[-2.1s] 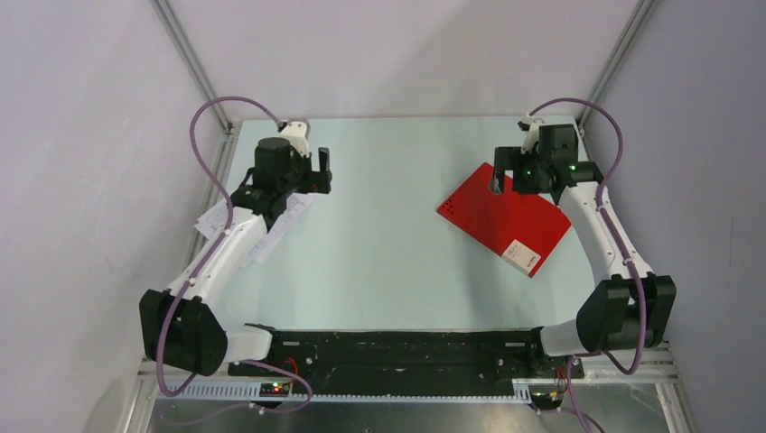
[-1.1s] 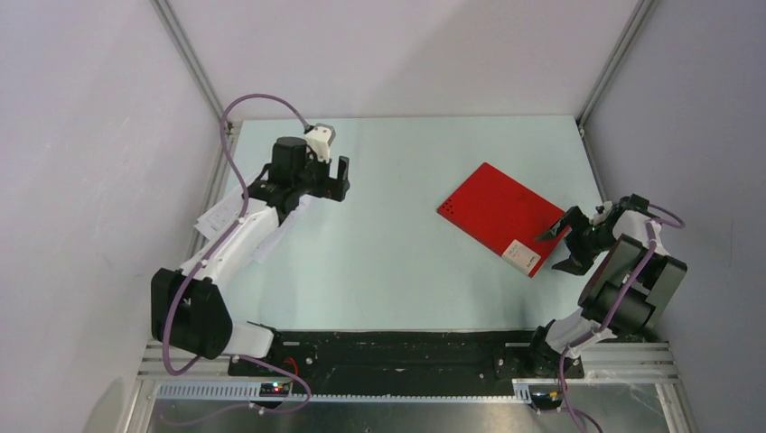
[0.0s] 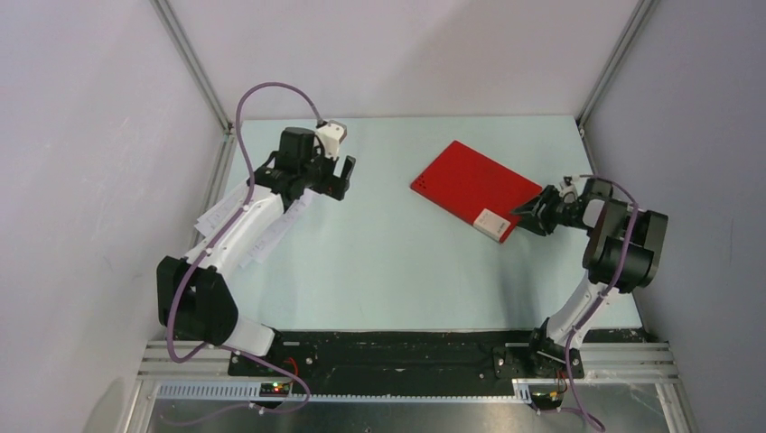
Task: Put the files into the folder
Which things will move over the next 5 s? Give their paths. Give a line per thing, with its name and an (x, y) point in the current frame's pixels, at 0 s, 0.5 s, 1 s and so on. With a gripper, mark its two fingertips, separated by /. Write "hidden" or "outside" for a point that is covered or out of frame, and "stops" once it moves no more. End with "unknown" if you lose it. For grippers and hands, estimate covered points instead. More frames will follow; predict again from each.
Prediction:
red folder with black inside: (478, 191) (453, 166) (446, 161) (427, 181) (427, 181) (426, 180) (421, 176) (415, 172) (415, 167) (423, 155) (462, 148)
robot's left gripper: (317, 171)/(348, 185) (316, 176)/(345, 192) (318, 175)/(349, 185) (281, 184)/(308, 176) (295, 184)/(323, 176) (309, 166)/(337, 164) (303, 169)/(332, 170) (290, 166)/(320, 173) (287, 164)/(318, 172) (288, 163)/(319, 172) (301, 163)/(331, 167)
robot's right gripper: (511, 211)/(516, 221) (489, 195)/(489, 195) (477, 187)/(477, 187) (440, 229)/(444, 216) (485, 175)/(507, 181) (470, 192)/(480, 207) (462, 191)/(468, 206) (454, 178)/(456, 191) (444, 175)/(445, 180) (452, 166)/(452, 166) (478, 155)/(478, 155)

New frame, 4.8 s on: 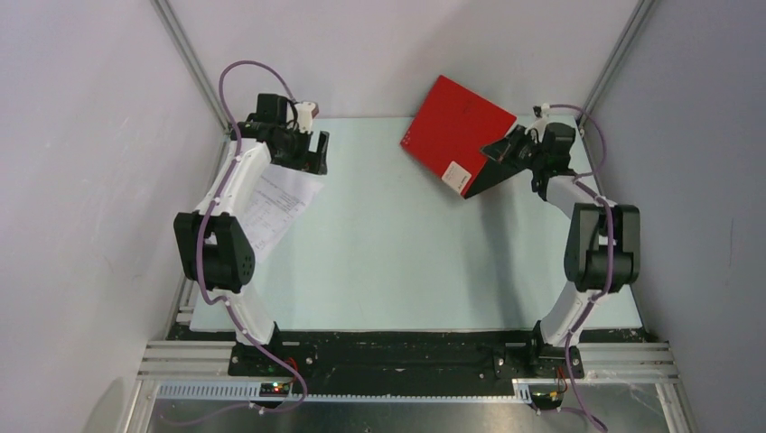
red folder with black inside: (464, 141) (456, 162) (434, 179) (423, 193) (421, 195) (421, 195) (420, 195) (418, 206) (415, 229) (411, 247) (410, 248)
robot's left gripper: (296, 164)/(326, 171) (308, 172)/(337, 173) (303, 203)/(327, 191) (311, 200)/(335, 189) (316, 196)/(341, 185) (314, 193)/(338, 182) (312, 193)/(337, 182) (311, 193)/(336, 182) (323, 196)/(349, 183) (363, 213)/(389, 201) (378, 221)/(399, 213)
robot's right gripper: (480, 149)/(480, 149) (454, 184)/(454, 184) (424, 243)/(434, 217) (434, 210)/(448, 194) (448, 177)/(459, 171) (435, 191)/(444, 184) (440, 196)/(446, 192) (442, 205)/(444, 204) (439, 236)/(441, 236) (421, 250)/(429, 247) (442, 213)/(456, 211)

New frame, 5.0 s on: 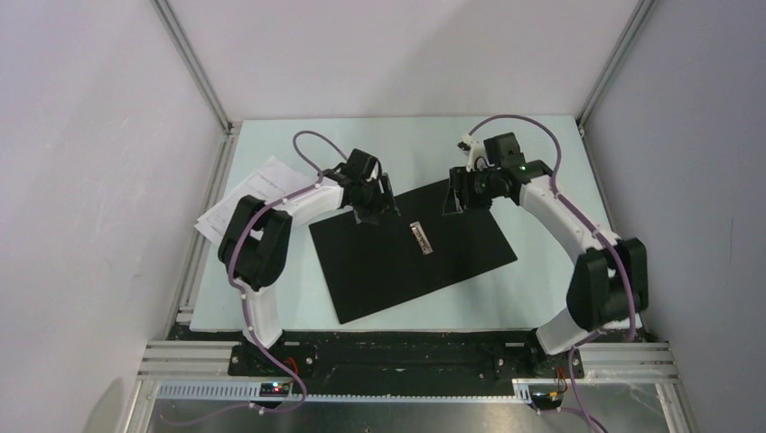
robot's left gripper: (379, 221)/(399, 213) (404, 219)/(410, 215) (414, 233)/(419, 230) (409, 233)/(415, 229) (413, 230)/(415, 229) stops
robot's right gripper: (442, 213)/(456, 211) (454, 220)/(454, 220) (451, 239)/(451, 239) (440, 246)/(440, 246) (434, 249)/(434, 249) (420, 243)/(420, 243) (418, 243)/(418, 243) (423, 243)/(423, 243) (426, 245)/(426, 245) stops

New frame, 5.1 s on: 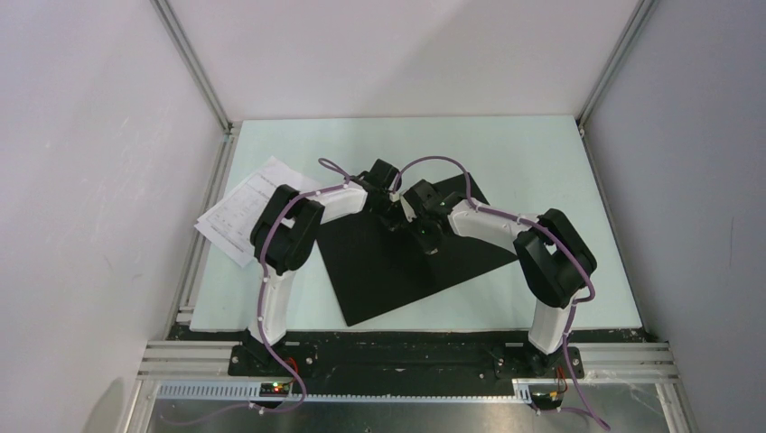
robot's left gripper: (416, 229)/(416, 229) (416, 229)/(416, 229) (416, 229)/(416, 229) (416, 229)/(416, 229) (416, 229)/(416, 229) (416, 228)/(416, 228) (418, 224)/(419, 224) (413, 204)/(425, 194) (341, 179)/(363, 180) (325, 192)/(347, 196) (324, 194)/(346, 199)
robot's right gripper: (426, 249)/(426, 249) (428, 247)/(428, 247) (426, 250)/(426, 250) (428, 249)/(428, 249) (429, 251)/(429, 251) (432, 249)/(432, 249) (438, 217)/(438, 217) (454, 200)/(463, 194) (454, 209)/(454, 196) (441, 222)/(436, 214) (432, 222)/(429, 217)

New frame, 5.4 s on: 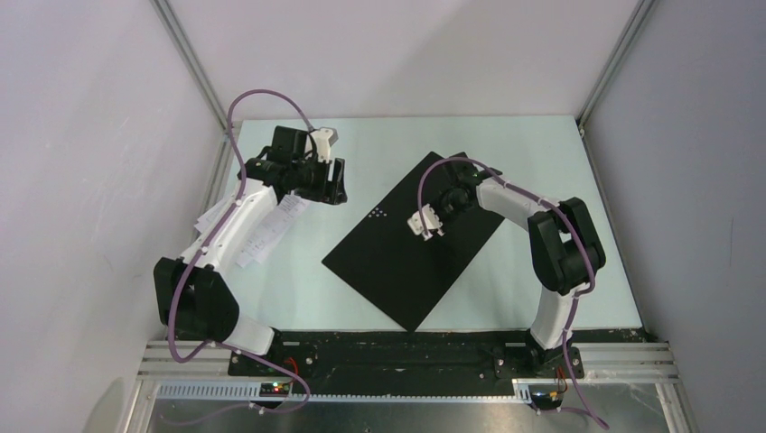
red folder with black inside: (420, 239) (422, 234) (424, 229) (426, 233) (428, 239) (430, 242) (429, 239) (427, 227) stops
robot's left gripper: (323, 193)/(345, 198) (327, 195)/(348, 200) (331, 198)/(352, 202) (332, 197)/(353, 200) (331, 197)/(352, 200) (331, 198)/(352, 201) (331, 199)/(352, 203) (330, 200)/(353, 203) (321, 214)/(350, 214) (321, 242)/(345, 235) (336, 265)/(363, 263)
robot's right gripper: (429, 219)/(429, 219) (430, 223)/(430, 223) (434, 209)/(434, 209) (438, 219)/(438, 219) (438, 217)/(438, 217) (439, 224)/(439, 224) (439, 221)/(439, 221) (434, 193)/(435, 184) (439, 176)/(448, 164) (478, 190)/(492, 186) (479, 193)/(494, 192)

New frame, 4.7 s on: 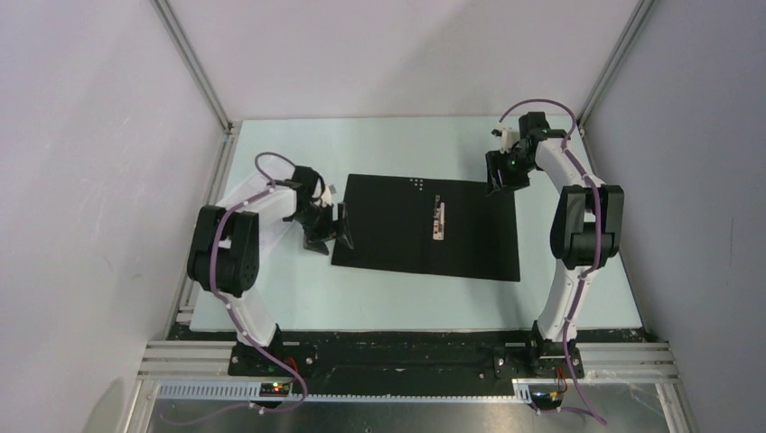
white printed paper sheets: (259, 211) (259, 211) (259, 211) (259, 211) (260, 208) (263, 203) (265, 199) stops
robot's left gripper: (329, 253)/(353, 247) (315, 256)/(345, 254) (244, 191)/(278, 191) (221, 246)/(246, 225) (242, 269)/(256, 242) (242, 256)/(247, 239) (247, 245)/(249, 240) (267, 245)/(267, 245) (287, 253)/(287, 253) (270, 270)/(287, 246) (283, 259)/(287, 240)
robot's right gripper: (486, 195)/(502, 193) (475, 192)/(489, 190) (475, 181)/(490, 178) (464, 192)/(479, 188) (469, 193)/(483, 188) (470, 195)/(484, 190) (469, 197)/(484, 191) (443, 185)/(456, 180) (390, 186)/(401, 185) (349, 212)/(360, 209) (368, 207)/(380, 203)

